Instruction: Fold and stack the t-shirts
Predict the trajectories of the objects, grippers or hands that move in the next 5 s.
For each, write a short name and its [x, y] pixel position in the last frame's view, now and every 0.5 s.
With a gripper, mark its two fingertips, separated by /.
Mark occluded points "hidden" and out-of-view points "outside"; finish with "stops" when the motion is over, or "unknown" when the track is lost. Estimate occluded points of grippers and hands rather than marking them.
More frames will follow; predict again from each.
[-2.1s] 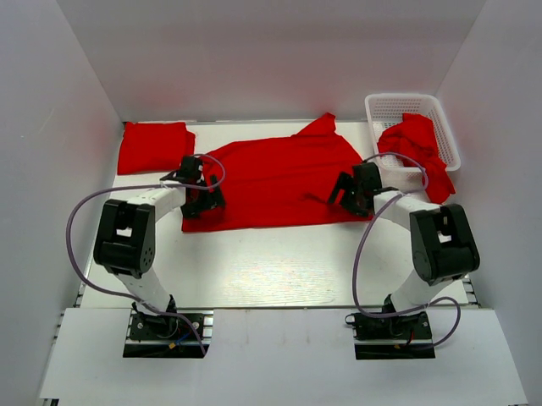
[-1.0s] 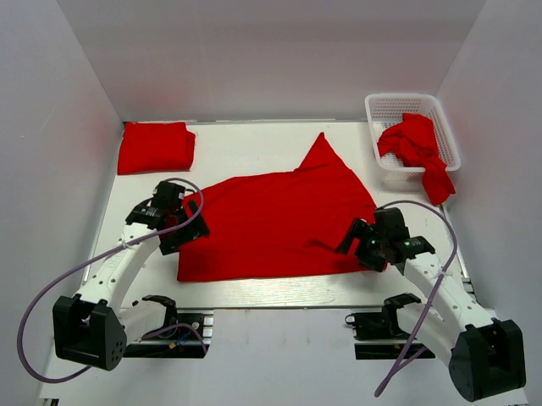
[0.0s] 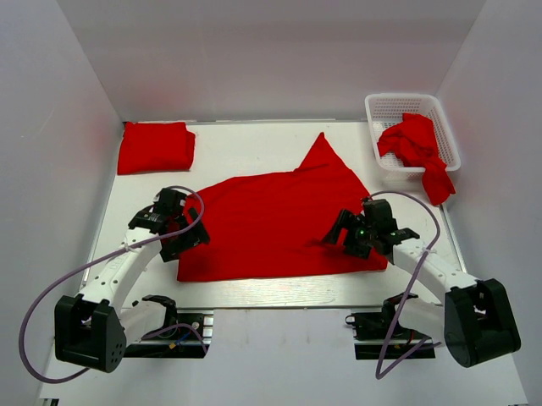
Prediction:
robot's right gripper: [323, 240]/[343, 250] [321, 237]/[340, 247] [321, 236]/[340, 246] [326, 238]/[338, 245] [335, 244]/[335, 244] [334, 242]/[334, 242] [327, 222]/[327, 222] [320, 214]/[320, 214] [310, 210]/[310, 210] [305, 206]/[305, 206] [292, 202]/[312, 205]

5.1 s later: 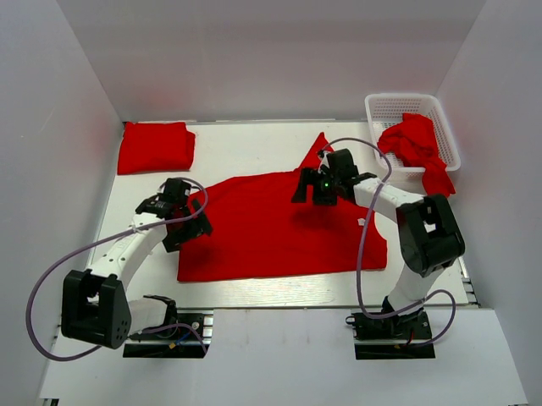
red t-shirt with white tag: [285, 223] [285, 223] [284, 220] [285, 225] [290, 241] stops
robot's left gripper: [182, 247]/[208, 234] [193, 236]/[218, 226] [196, 238]/[220, 228] [196, 239]/[220, 229] [191, 253]/[216, 243] [185, 202]/[210, 191] [182, 212]/[203, 201] [191, 216]/[200, 212] [196, 213]/[196, 213] stops
robot's right gripper: [293, 200]/[313, 202] [301, 195]/[322, 199] [300, 199]/[321, 203] [301, 197]/[320, 202] [315, 222]/[335, 229] [316, 171]/[339, 176] [318, 176]/[342, 180] [317, 178]/[341, 183] [318, 176]/[342, 180] stops

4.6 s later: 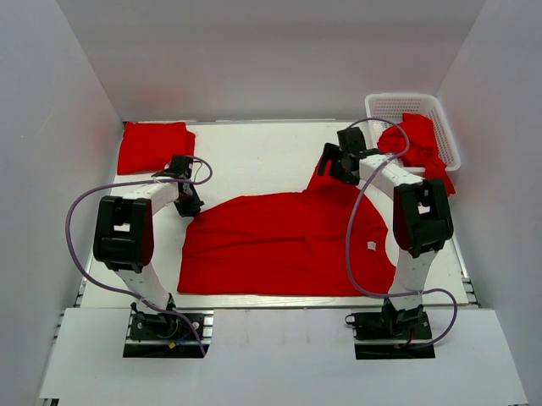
robot's left gripper: [196, 214]/[196, 214] [196, 214]/[196, 214] [196, 214]/[196, 214] [195, 214]/[195, 214] [195, 214]/[195, 214] [194, 214]/[194, 214] [194, 214]/[194, 214] [194, 215]/[194, 215] [194, 212]/[194, 212] [192, 200]/[192, 200] [188, 212]/[188, 212]
robot's right gripper: [320, 174]/[343, 181] [318, 173]/[338, 181] [320, 174]/[338, 182] [319, 173]/[336, 181] [317, 171]/[334, 178] [317, 171]/[332, 178] [324, 177]/[324, 177] [327, 178]/[327, 178] [336, 190]/[336, 190] [342, 191]/[342, 191] [344, 209]/[344, 209]

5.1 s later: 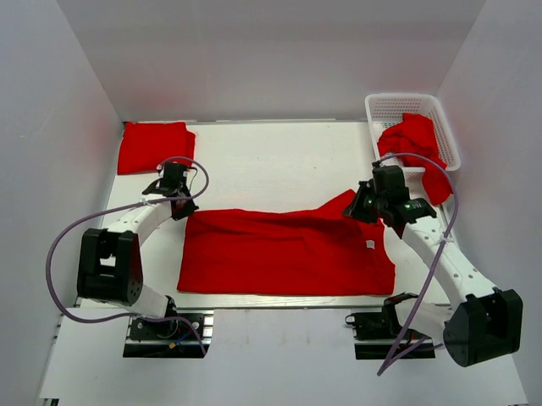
red t-shirt with white tag: [289, 250] [288, 253] [288, 254] [289, 256] [290, 258] [291, 260] stops
robot's left gripper: [188, 213]/[188, 213] [187, 211]/[187, 211] [185, 210]/[185, 210] [186, 231]/[186, 231] [183, 239]/[183, 239] [182, 228]/[182, 228] [178, 248]/[181, 246] [164, 249]/[185, 230] [187, 219]/[211, 206] [223, 242]/[248, 239] [222, 247]/[247, 240]
robot's right gripper: [344, 213]/[344, 213] [344, 235]/[344, 235] [347, 237]/[347, 237] [344, 247]/[344, 247] [348, 249]/[348, 249] [350, 245]/[350, 245] [346, 266]/[346, 266] [334, 279]/[359, 284] [342, 250]/[370, 256] [338, 249]/[364, 258] [337, 251]/[362, 261]

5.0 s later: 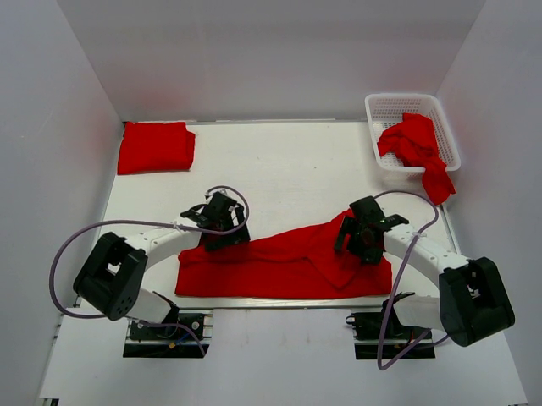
red t-shirt with white tag: [294, 263] [289, 249] [280, 219] stops
robot's left gripper: [222, 247]/[247, 240] [218, 233]/[243, 225] [214, 203]/[237, 194] [209, 187]/[234, 179] [192, 215]/[220, 207] [192, 223]/[219, 215] [191, 222]/[219, 214] [192, 221]/[219, 212] [195, 222]/[222, 214] stops
robot's right gripper: [337, 251]/[362, 261] [334, 234]/[356, 247] [323, 203]/[344, 216] [327, 198]/[350, 209] [330, 211]/[352, 220] [336, 212]/[342, 215] [339, 214]/[346, 217] [342, 212]/[342, 212] [349, 217]/[349, 217] [349, 227]/[349, 227] [351, 235]/[355, 237]

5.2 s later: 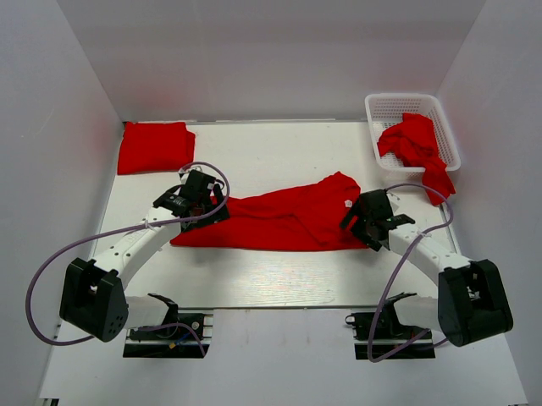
red t-shirt with white tag: [280, 220] [280, 220] [280, 220] [280, 220] [280, 220] [280, 220] [280, 220] [279, 220] [278, 219] [272, 215] [269, 211]
robot's left gripper: [197, 225]/[224, 216] [206, 208]/[233, 203] [194, 216]/[220, 209] [154, 231]/[178, 216] [164, 207]/[190, 204] [170, 209]/[192, 210] [172, 215]/[185, 216] [172, 206]/[177, 206] [171, 201]/[171, 201] [168, 176]/[168, 176] [169, 177]/[169, 177]
robot's right gripper: [343, 226]/[364, 241] [338, 209]/[360, 221] [324, 215]/[348, 224] [321, 216]/[344, 223] [320, 216]/[344, 222] [322, 218]/[346, 224] [325, 220]/[349, 227] [325, 221]/[350, 228] [325, 222]/[349, 229] [322, 218]/[346, 225] [321, 213]/[345, 221]

